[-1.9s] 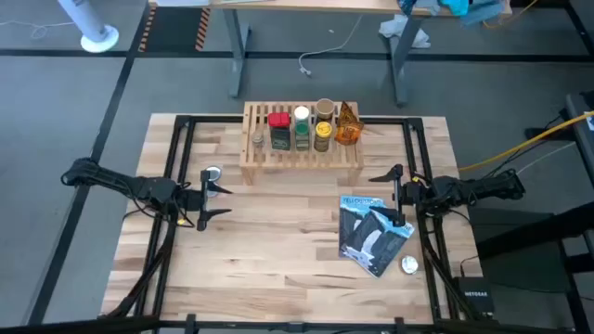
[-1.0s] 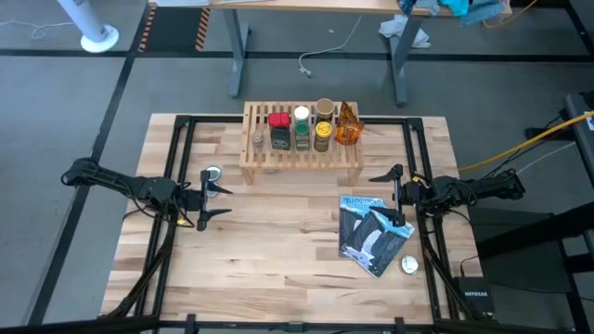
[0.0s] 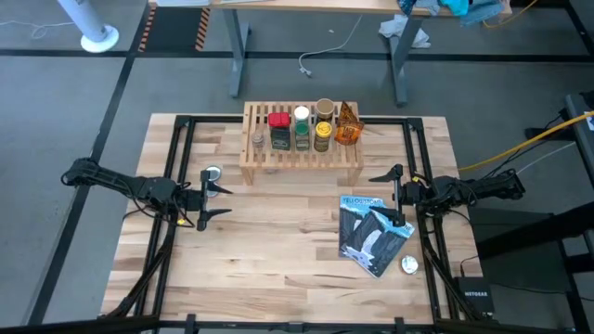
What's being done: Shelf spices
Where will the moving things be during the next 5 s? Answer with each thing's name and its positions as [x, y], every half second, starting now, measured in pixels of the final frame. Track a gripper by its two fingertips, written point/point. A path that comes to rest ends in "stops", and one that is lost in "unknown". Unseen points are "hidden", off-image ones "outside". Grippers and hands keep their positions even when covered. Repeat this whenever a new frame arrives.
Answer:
robot's left gripper: [233, 194]/[233, 210] [234, 194]/[233, 210] [233, 194]/[233, 209] [234, 194]/[232, 210] [230, 186]/[229, 201] [227, 182]/[225, 198] [229, 180]/[227, 193] [227, 173]/[228, 186] stops
robot's right gripper: [368, 207]/[368, 181] [368, 207]/[368, 181] [368, 207]/[368, 181] [368, 207]/[368, 181] [374, 206]/[370, 181] [375, 206]/[370, 181] [372, 193]/[372, 171] [371, 179]/[378, 160] stops

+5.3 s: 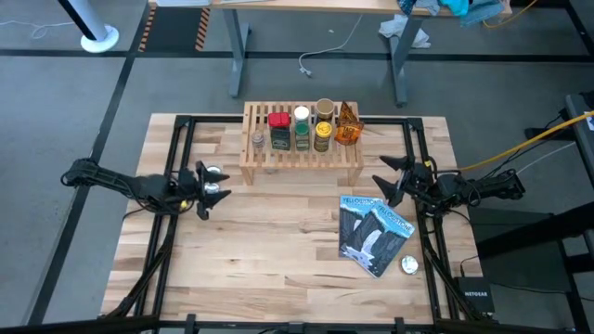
orange snack packet: [349, 133] [349, 133] [349, 133] [349, 133] [349, 133] [349, 132] [349, 133] [348, 134] [358, 137] [369, 139] [370, 158]
robot's right gripper: [372, 175]/[380, 157] [371, 174]/[381, 156] [371, 168]/[384, 151] [361, 159]/[375, 141] [341, 150]/[354, 133] [344, 141]/[355, 128] [345, 141]/[350, 134] [346, 141]/[347, 139] [347, 142]/[348, 140] [366, 149]/[367, 147] [366, 169]/[366, 167]

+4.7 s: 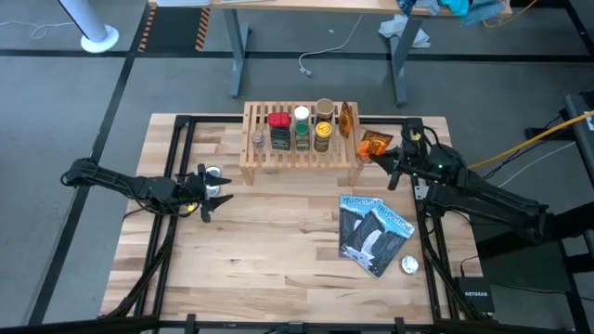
orange snack packet: [374, 146] [367, 167] [355, 187] [330, 199] [316, 209] [315, 211] stops
robot's right gripper: [369, 156]/[370, 154] [365, 176]/[365, 174] [350, 195]/[351, 193] [328, 205]/[329, 203] [317, 213]/[318, 210] [316, 216]/[317, 213] [314, 220]/[317, 215] [312, 222]/[318, 210] [316, 219]/[323, 207] [334, 204]/[346, 194] [346, 169]/[360, 161]

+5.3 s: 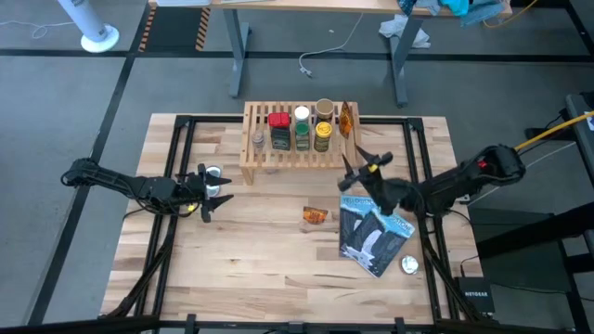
orange snack packet: [346, 120] [346, 120] [347, 120] [353, 119] [355, 124] [355, 146] [346, 182] [337, 218] [328, 234] [321, 234] [320, 233]
robot's right gripper: [342, 154]/[355, 145] [342, 137]/[354, 129] [341, 126]/[353, 118] [345, 121]/[350, 117] [348, 120]/[350, 118] [356, 152]/[359, 149] [349, 199]/[351, 195] [329, 227]/[330, 224] [319, 238]/[320, 235] [314, 237]/[315, 234] [316, 229]/[317, 226]

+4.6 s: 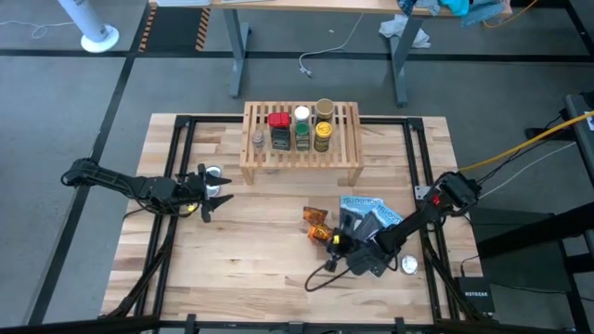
robot's right gripper: [314, 234]/[315, 231] [316, 229]/[317, 226] [316, 232]/[317, 227] [313, 236]/[317, 224] [312, 235]/[317, 222] [324, 235]/[330, 222] [335, 211]/[344, 199] [336, 178]/[346, 167] [326, 154]/[336, 143] [323, 147]/[335, 132] [322, 142]/[331, 127]

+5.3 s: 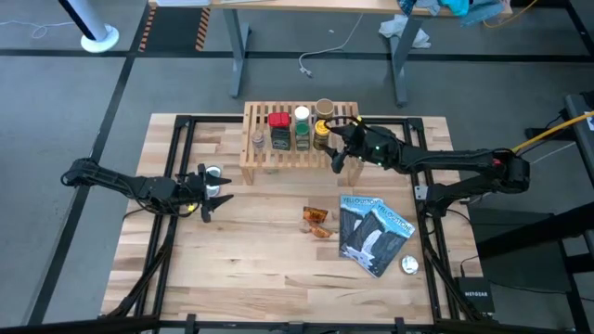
yellow-lidded spice jar: [321, 135] [321, 135] [321, 136] [322, 136] [338, 144] [362, 155] [370, 173] [366, 188] [359, 196] [353, 202] [348, 206]
robot's right gripper: [318, 145]/[327, 130] [313, 147]/[321, 132] [314, 143]/[321, 132] [316, 145]/[323, 133] [333, 152]/[341, 140] [355, 163]/[362, 152] [362, 182]/[368, 170] [358, 200]/[362, 188] [351, 207]/[354, 196] [344, 212]/[348, 201] [340, 216]/[344, 204]

